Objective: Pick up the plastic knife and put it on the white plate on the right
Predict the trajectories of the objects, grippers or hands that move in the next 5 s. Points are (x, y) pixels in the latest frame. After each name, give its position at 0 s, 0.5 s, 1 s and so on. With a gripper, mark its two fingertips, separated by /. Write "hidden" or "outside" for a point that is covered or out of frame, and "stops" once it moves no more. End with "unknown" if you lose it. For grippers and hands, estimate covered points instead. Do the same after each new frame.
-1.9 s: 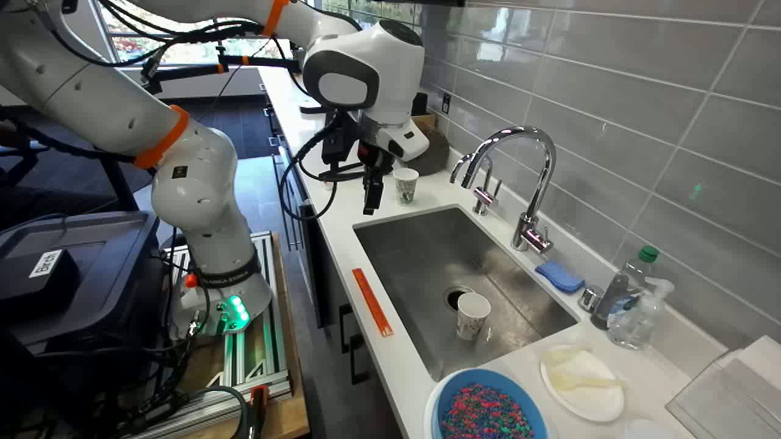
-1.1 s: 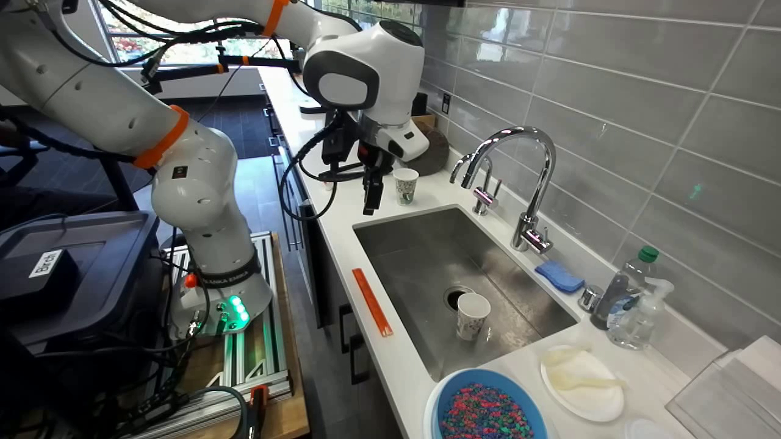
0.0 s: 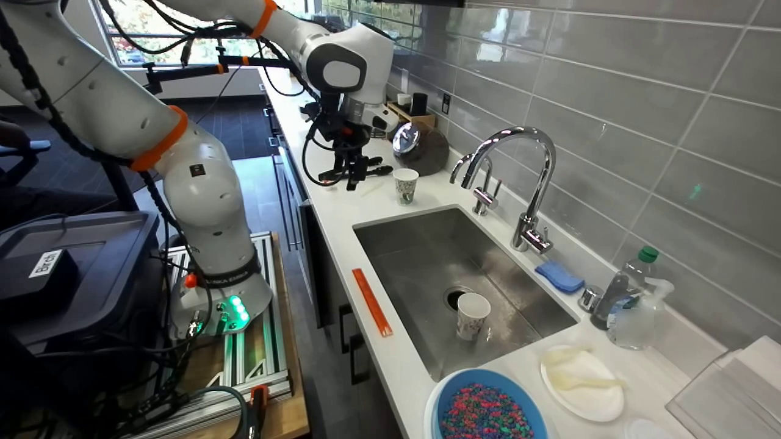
gripper: (351, 190)/(338, 171) (350, 190)/(337, 172) (340, 177)/(320, 164) (339, 174)/(318, 162) (340, 173)/(319, 162) (341, 169)/(319, 159) (339, 171)/(318, 161) (346, 171)/(325, 162) (353, 175)/(331, 169) (355, 174)/(333, 168) (367, 175)/(345, 171)

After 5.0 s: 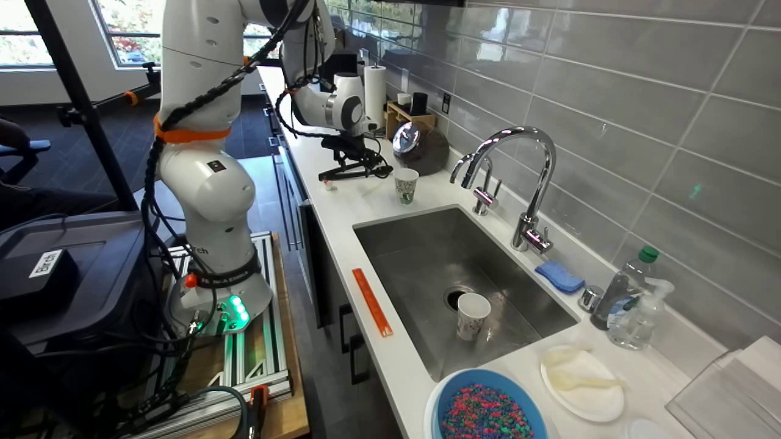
cream plastic knife: (375, 188) (375, 188) (375, 188) (375, 188) (375, 188) (374, 187) (369, 181) (365, 175) (364, 171) (377, 172) (398, 177)
gripper: (367, 175)/(345, 171) (371, 180)/(350, 174) (375, 185)/(355, 179) (378, 189)/(361, 185) (376, 188)/(371, 187) (372, 187)/(369, 186) (366, 177)/(362, 176) (361, 171)/(358, 170) (361, 172)/(358, 171) (370, 172)/(367, 171) (401, 177)/(400, 175)

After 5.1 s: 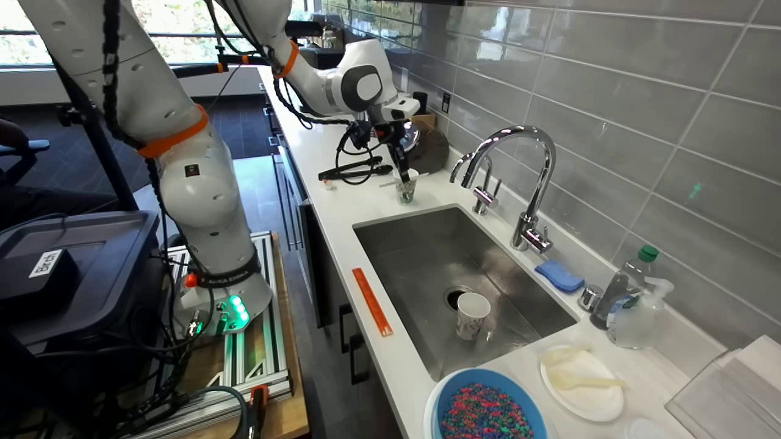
cream plastic knife: (405, 179) (417, 195) (427, 204) (449, 212) (490, 235) (513, 257) (522, 276) (535, 293) (553, 309) (573, 328) (583, 351)
gripper: (406, 181)/(405, 179) (420, 197)/(420, 195) (430, 207)/(430, 204) (442, 211)/(443, 208) (497, 240)/(499, 236) (514, 268)/(514, 264) (525, 289)/(524, 285) (525, 288)/(525, 284) (550, 308)/(549, 304) (570, 332)/(567, 327) (578, 351)/(574, 346)

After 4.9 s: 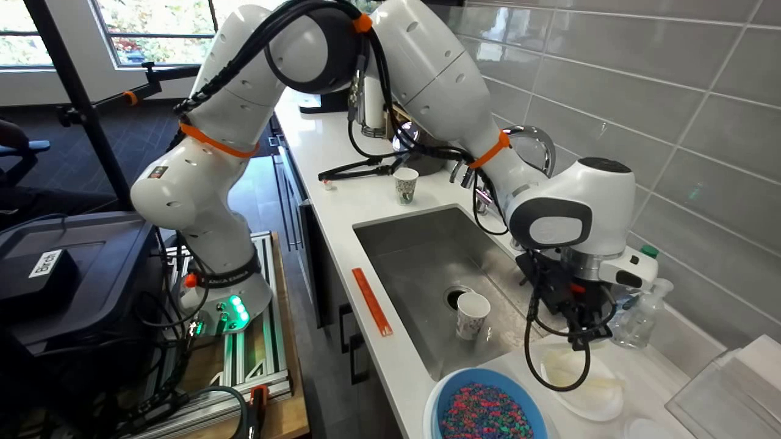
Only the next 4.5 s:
cream plastic knife: (582, 349) (586, 365) (593, 379) (596, 387) stops
gripper: (578, 349)/(574, 344) (581, 368)/(577, 362) (592, 387)/(589, 381) (601, 395)/(597, 385) (615, 406)/(602, 372) (605, 399)/(597, 359) (567, 373)/(567, 336) (534, 345)/(527, 311) (501, 314)/(484, 282) (474, 291)/(453, 262)

